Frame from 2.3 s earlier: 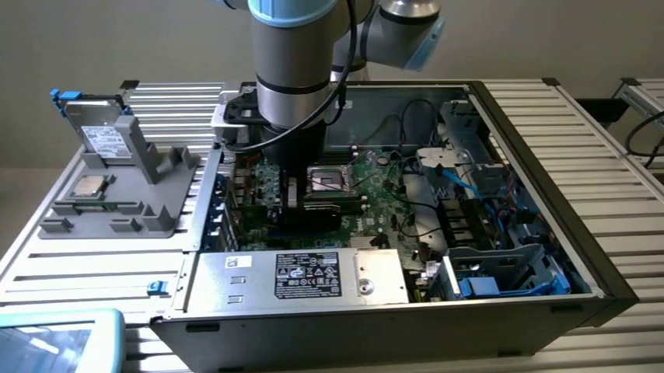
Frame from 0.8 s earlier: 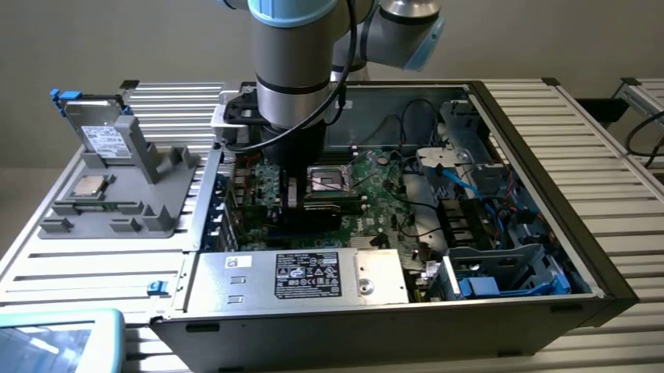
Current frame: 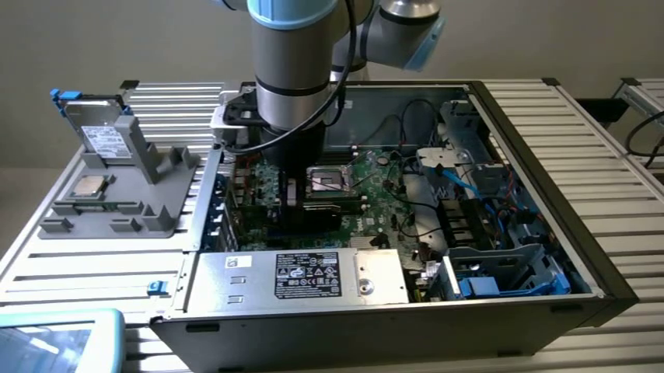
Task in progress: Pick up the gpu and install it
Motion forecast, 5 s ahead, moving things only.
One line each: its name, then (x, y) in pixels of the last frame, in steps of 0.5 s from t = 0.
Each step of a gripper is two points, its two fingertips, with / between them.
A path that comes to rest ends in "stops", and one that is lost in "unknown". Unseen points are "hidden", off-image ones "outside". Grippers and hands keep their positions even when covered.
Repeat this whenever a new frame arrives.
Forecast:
gripper: (293, 204)/(293, 227) (293, 195)/(292, 221) (292, 184)/(291, 210) (291, 185)/(291, 200) (291, 191)/(291, 194) (291, 192)/(291, 193) (291, 192)/(291, 193) (291, 192)/(291, 193) (288, 191)/(288, 192) (279, 191)/(279, 192) (275, 191)/(275, 192)

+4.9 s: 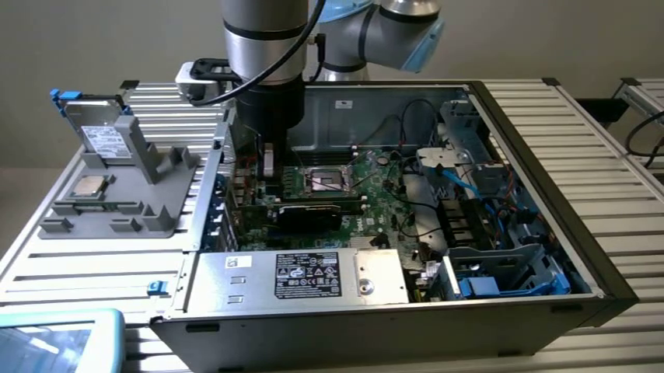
gripper: (275, 191)/(275, 192) (274, 192)/(274, 192) (272, 193)/(271, 194) (269, 196)/(269, 197) (269, 199)/(269, 200) (270, 200)/(270, 201) (270, 201)/(270, 202) stops

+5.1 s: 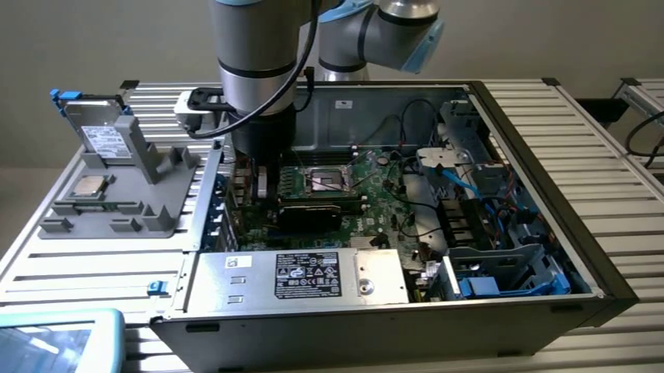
gripper: (270, 206)/(270, 207) (271, 207)/(270, 208) (270, 207)/(270, 208) (270, 206)/(270, 207) (269, 201)/(269, 202) (271, 201)/(271, 202) (286, 203)/(286, 204) (301, 204)/(301, 205) (316, 204)/(316, 205) (324, 203)/(324, 204) (324, 201)/(324, 202)

